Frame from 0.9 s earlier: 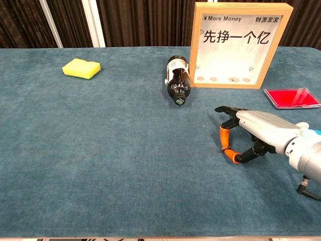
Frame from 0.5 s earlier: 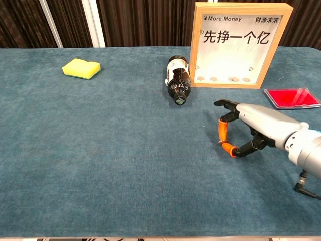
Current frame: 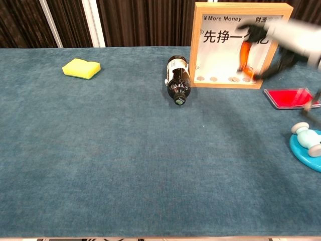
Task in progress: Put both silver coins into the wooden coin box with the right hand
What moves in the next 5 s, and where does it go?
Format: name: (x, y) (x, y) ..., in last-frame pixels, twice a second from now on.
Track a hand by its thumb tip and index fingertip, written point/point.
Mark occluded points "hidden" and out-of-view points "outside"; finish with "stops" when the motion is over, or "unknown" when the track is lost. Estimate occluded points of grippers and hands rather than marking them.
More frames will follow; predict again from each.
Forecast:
silver coin: (241, 70) hidden hidden (240, 2) (240, 3) hidden (246, 1) (246, 3) (247, 4) (229, 64) (225, 79)
right robot hand with orange fingertips: (243, 71)/(242, 67) outside outside (242, 1)/(240, 0) (241, 3)/(240, 0) (246, 0)/(243, 0) (249, 1)/(246, 0) (248, 3)/(246, 0) (247, 3)/(245, 0) (251, 1)/(244, 0) outside

